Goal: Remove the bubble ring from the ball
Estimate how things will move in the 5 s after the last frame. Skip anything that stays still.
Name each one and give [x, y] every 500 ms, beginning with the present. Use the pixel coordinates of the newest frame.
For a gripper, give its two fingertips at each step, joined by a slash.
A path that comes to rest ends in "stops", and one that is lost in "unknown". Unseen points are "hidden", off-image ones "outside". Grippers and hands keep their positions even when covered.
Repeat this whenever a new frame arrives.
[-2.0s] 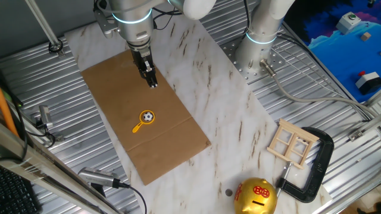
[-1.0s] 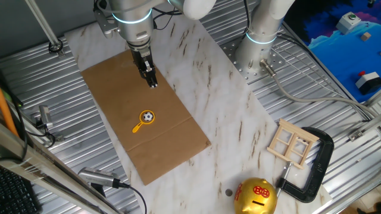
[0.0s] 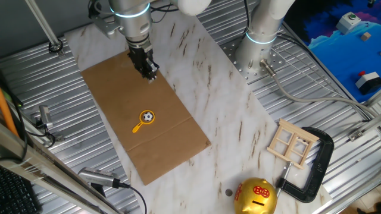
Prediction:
gripper: [150, 82]/[144, 76] [147, 79]/[147, 79] [147, 79]/[147, 79] [147, 80]/[147, 80] [147, 79]/[147, 79] [147, 83]/[144, 81] [139, 99]/[136, 96] [136, 106]/[132, 103] [134, 114]/[127, 109] [135, 118]/[128, 112] [137, 118]/[127, 110]

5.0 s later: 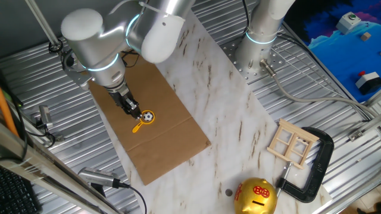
gripper: [137, 118]/[127, 110] [137, 119]/[127, 110] [138, 121]/[129, 112] [140, 127]/[130, 118] [141, 127]/[131, 119] [142, 128]/[132, 119] [143, 131]/[133, 123] [142, 130]/[135, 124] [140, 129]/[136, 126] stops

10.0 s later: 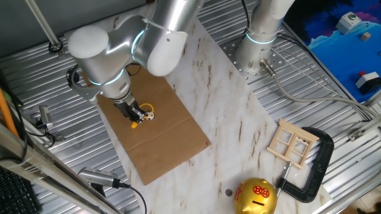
yellow bubble ring: [143, 115] [146, 119] [151, 132] [153, 135] [157, 136] [162, 134] [163, 142] stops
gripper: [138, 122]/[136, 121] [140, 124]/[138, 123] [144, 136]/[142, 134] [147, 143]/[145, 141] [148, 143]/[146, 142] [157, 142]/[154, 140] [157, 146]/[155, 144] [156, 151]/[154, 149] [157, 152]/[155, 150] [158, 152]/[154, 148] [157, 143]/[156, 142]

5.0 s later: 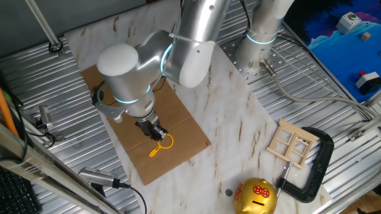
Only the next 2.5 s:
gripper: [157, 141]/[157, 141] [156, 141]/[156, 141] [157, 141]/[157, 141] [153, 127]/[153, 127] [137, 110]/[137, 110] [136, 108]/[136, 108]

